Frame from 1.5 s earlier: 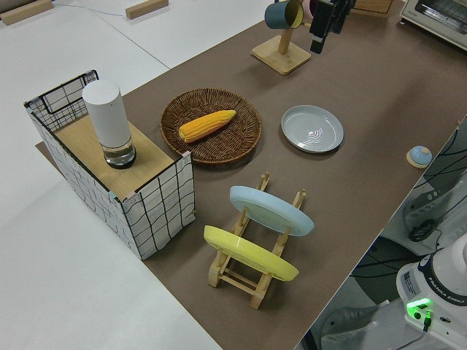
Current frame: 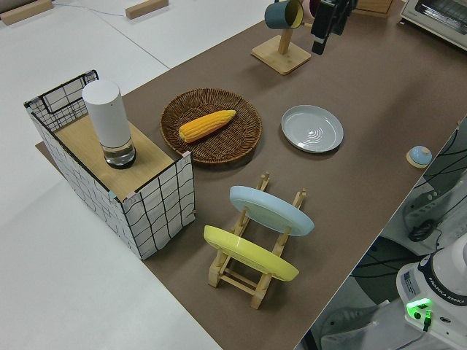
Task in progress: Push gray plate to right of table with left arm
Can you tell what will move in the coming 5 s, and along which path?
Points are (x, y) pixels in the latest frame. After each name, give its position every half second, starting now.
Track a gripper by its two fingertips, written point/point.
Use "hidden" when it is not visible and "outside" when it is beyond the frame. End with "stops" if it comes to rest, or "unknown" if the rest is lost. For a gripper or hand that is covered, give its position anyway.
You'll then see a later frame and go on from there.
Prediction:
gray plate: (312, 129) (312, 129) (312, 129) (312, 129) (312, 129) (312, 129) (312, 129) (313, 129) (320, 125) (336, 113) (352, 102)
black robot gripper: (316, 54)/(319, 52) (315, 55)/(318, 54) (313, 67)/(316, 66) (310, 95)/(313, 93) (307, 122)/(310, 121) (304, 138)/(307, 137) (302, 150)/(304, 148) (301, 156)/(303, 154) (308, 150)/(311, 148) (326, 136)/(328, 134) (344, 122)/(346, 121)

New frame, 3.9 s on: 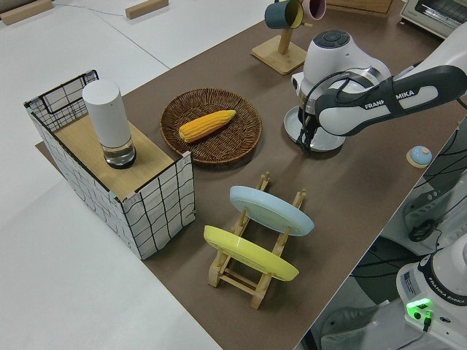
gray plate: (315, 128) (331, 117) (348, 105) (364, 94) (380, 84) (385, 80) stops
black robot gripper: (304, 154)/(306, 152) (321, 140)/(324, 138) (339, 126)/(341, 124) (357, 113)/(359, 112) (375, 103)/(377, 102) (381, 101)/(383, 100) (383, 103)/(385, 101) (380, 99)/(382, 98) (352, 96)/(354, 94) (328, 84)/(331, 83) (316, 63)/(319, 61)

